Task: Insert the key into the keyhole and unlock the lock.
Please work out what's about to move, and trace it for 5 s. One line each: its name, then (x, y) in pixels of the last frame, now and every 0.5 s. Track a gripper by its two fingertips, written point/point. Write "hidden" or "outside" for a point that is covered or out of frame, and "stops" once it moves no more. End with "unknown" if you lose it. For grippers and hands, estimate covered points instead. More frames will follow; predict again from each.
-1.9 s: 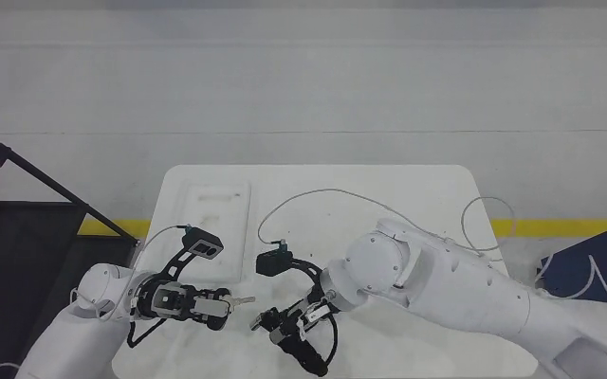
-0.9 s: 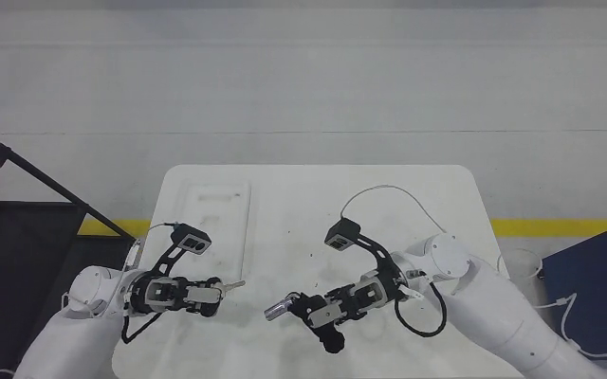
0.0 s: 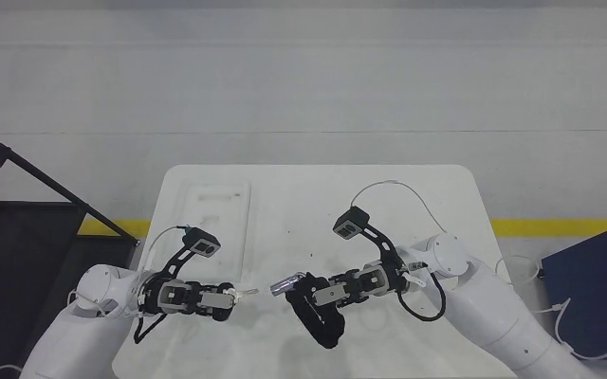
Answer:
silver key: (240, 294) (250, 301) (250, 300) (246, 295) (246, 291) (260, 291) (248, 293) (244, 288) (248, 281) (257, 280) (264, 280)
robot's left gripper: (236, 304)/(236, 304) (250, 313)/(250, 313) (249, 314)/(248, 314) (237, 303)/(236, 303) (242, 300)/(242, 300) (258, 302)/(258, 302) (242, 304)/(242, 304) (242, 299)/(241, 299) (243, 289)/(242, 289) (252, 291)/(252, 291) (260, 291)/(259, 291)

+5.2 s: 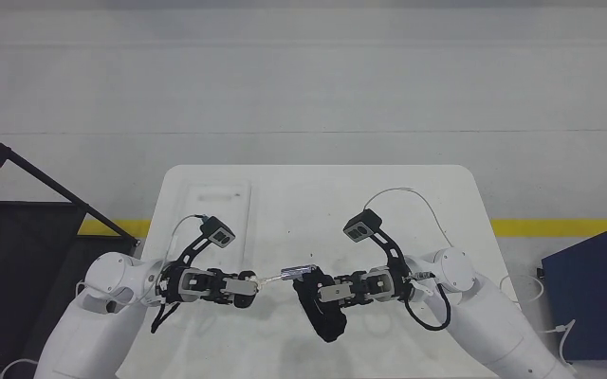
silver key: (266, 280) (265, 280) (265, 278) (267, 278) (269, 275) (276, 272) (283, 270) (289, 268) (296, 268) (299, 270) (303, 270)
black chain lock with silver cylinder: (318, 301) (318, 302) (318, 302) (319, 301) (320, 301) (322, 301) (324, 301) (325, 302) (329, 304) stops
robot's left gripper: (260, 291)/(259, 291) (257, 291)/(257, 291) (259, 287)/(259, 287) (261, 288)/(261, 288) (264, 286)/(263, 285) (268, 283)/(268, 283) (278, 280)/(278, 280) (285, 277)/(285, 277) (291, 277)/(291, 276) (294, 279)/(293, 278) (307, 280)/(307, 280)

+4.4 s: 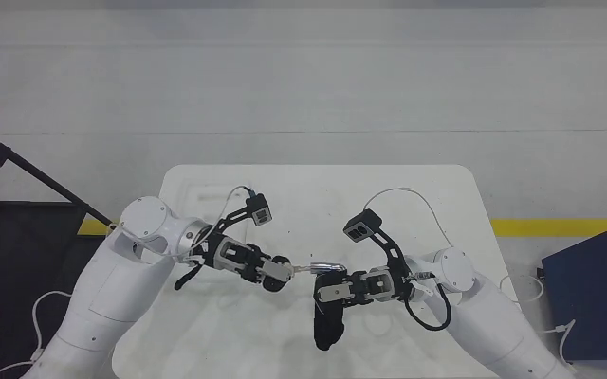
silver key: (298, 270) (303, 270) (307, 271) (311, 271) (310, 271) (309, 271) (309, 271) (309, 272) (309, 272) (309, 272) (304, 266)
black chain lock with silver cylinder: (328, 305) (332, 305) (335, 304) (338, 304) (339, 303) (340, 302) (340, 303) (340, 303) (340, 303) (340, 303) (336, 299)
robot's left gripper: (292, 280)/(292, 280) (303, 280)/(303, 280) (318, 280)/(318, 280) (317, 285)/(317, 284) (303, 288)/(304, 269) (279, 285)/(271, 267) (265, 305)/(261, 292) stops

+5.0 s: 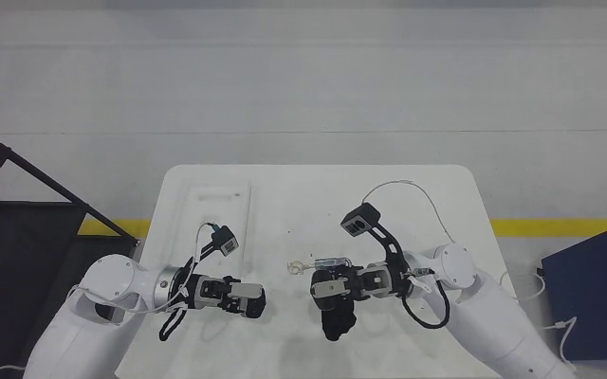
silver key: (304, 266) (295, 271) (286, 275) (277, 280) (277, 280) (279, 280) (279, 280) (279, 280) (278, 278) (283, 274) (286, 268)
black chain lock with silver cylinder: (336, 299) (328, 302) (321, 304) (313, 306) (312, 307) (314, 306) (314, 306) (314, 306) (314, 305) (317, 304) (320, 299)
robot's left gripper: (265, 305)/(260, 292) (265, 305)/(261, 292) (265, 305)/(261, 292) (267, 301)/(262, 287) (271, 291)/(271, 281) (278, 291)/(278, 289) (274, 297)/(272, 296) (275, 292)/(274, 290) (278, 287)/(278, 287) (284, 281)/(284, 281) (289, 276)/(289, 276)
robot's right gripper: (311, 294)/(310, 294) (305, 289)/(305, 289) (286, 304)/(285, 304) stops

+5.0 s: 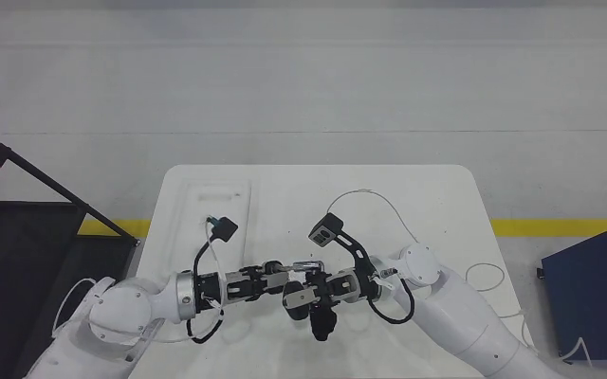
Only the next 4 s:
silver key: (286, 268) (287, 266) (287, 263) (291, 262) (306, 264) (309, 261) (309, 264) (308, 267) (308, 269)
robot's left gripper: (289, 276)/(289, 276) (282, 272)/(283, 272) (287, 268)/(288, 268) (278, 260)/(291, 264) (255, 257)/(286, 261) (258, 279)/(241, 280) stops
robot's right gripper: (283, 306)/(283, 306) (283, 306)/(283, 306) (283, 306)/(283, 306) (283, 306)/(283, 306) (284, 293)/(284, 293) (296, 265)/(297, 265) (301, 265)/(301, 265) (303, 247)/(324, 279) (321, 230)/(353, 275)

